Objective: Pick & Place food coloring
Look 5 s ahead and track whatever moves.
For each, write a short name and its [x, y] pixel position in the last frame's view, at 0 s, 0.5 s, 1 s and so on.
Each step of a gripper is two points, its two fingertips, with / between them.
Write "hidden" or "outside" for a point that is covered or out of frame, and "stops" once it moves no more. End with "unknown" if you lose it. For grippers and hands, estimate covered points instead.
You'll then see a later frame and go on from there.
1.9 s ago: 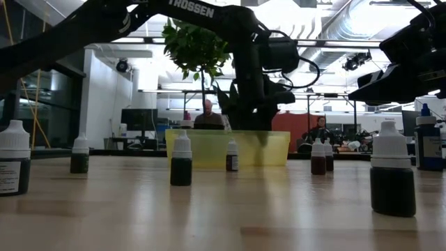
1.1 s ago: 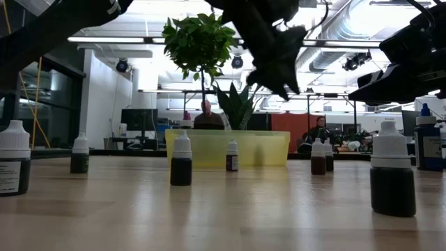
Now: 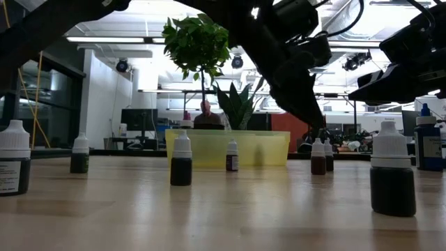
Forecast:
dark green food coloring bottle: [328, 155] [328, 155] [328, 155] [328, 155] [324, 150] [312, 127] [296, 108] [280, 114] [264, 121] [256, 133] [262, 147]
robot's left gripper: [320, 127]/[324, 125] [323, 136]/[328, 136] [330, 145]/[335, 146] [328, 149]/[333, 150] [326, 150]/[328, 151] [314, 114]/[316, 113] [295, 104]/[298, 104] [280, 98]/[283, 98] [253, 106]/[255, 106] [262, 128]/[265, 128] [268, 140]/[270, 140]

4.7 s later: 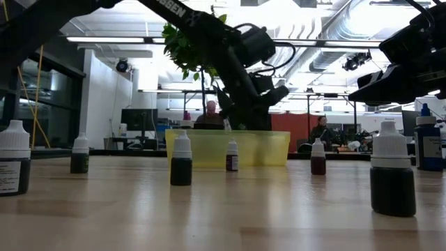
dark green food coloring bottle: [261, 143] [263, 150] [263, 153] hidden hidden hidden hidden hidden hidden hidden hidden
robot's left gripper: [267, 136]/[269, 136] [267, 140]/[269, 140] [266, 145]/[268, 145] [265, 145]/[269, 145] [264, 144]/[270, 144] [282, 111]/[288, 110] [309, 77]/[312, 74] [303, 101]/[304, 98] [314, 121]/[316, 120] [322, 140]/[325, 141] [320, 148]/[323, 149]

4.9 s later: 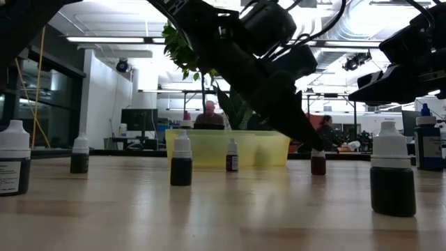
red food coloring bottle: [318, 158] [318, 157] [319, 156] [300, 145] [276, 131] [252, 117] hidden hidden hidden hidden hidden
robot's left gripper: [320, 148]/[323, 149] [320, 148]/[322, 149] [320, 148]/[321, 148] [319, 105]/[321, 105] [286, 98]/[288, 97] [253, 112]/[254, 112] [259, 130]/[261, 130] [263, 143]/[264, 142] [263, 145]/[265, 146] [260, 145]/[265, 146] [266, 111]/[271, 111]

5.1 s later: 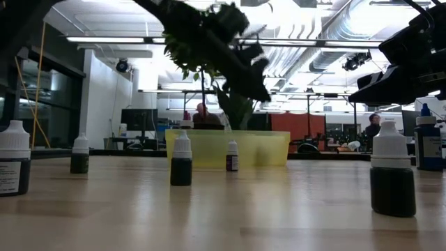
robot's left gripper: [266, 100]/[271, 100] [248, 72]/[245, 69] [232, 110]/[228, 108] [233, 132]/[227, 130] [228, 140]/[222, 140] [232, 144]/[225, 146] [238, 143]/[231, 145] [238, 146]/[231, 147] [242, 149]/[236, 151] [240, 150]/[235, 152] [238, 150]/[236, 151]

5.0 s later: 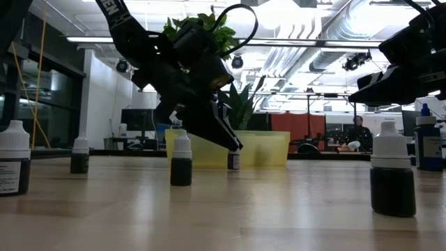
purple food coloring bottle: [233, 154] [227, 126] [217, 92] [209, 74] [218, 95] [236, 118] hidden hidden hidden hidden hidden
robot's left gripper: [238, 150]/[236, 151] [234, 131]/[233, 130] [220, 80]/[218, 78] [217, 71]/[217, 69] [218, 92]/[220, 91] [243, 117]/[246, 116] [247, 133]/[250, 133] [250, 137]/[252, 137] [252, 142]/[255, 142] [251, 144]/[254, 144] [253, 148]/[257, 148]

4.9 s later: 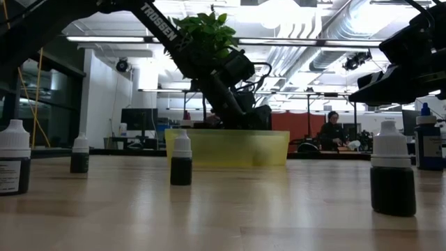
robot's left gripper: [253, 148]/[256, 148] [251, 150]/[257, 149] [252, 130]/[260, 128] [268, 92]/[275, 87] [249, 71]/[251, 64] [182, 58]/[177, 49] [119, 61]/[103, 51] [86, 83]/[63, 76] [87, 114]/[53, 110] [93, 130]/[53, 128] [103, 140]/[66, 142]

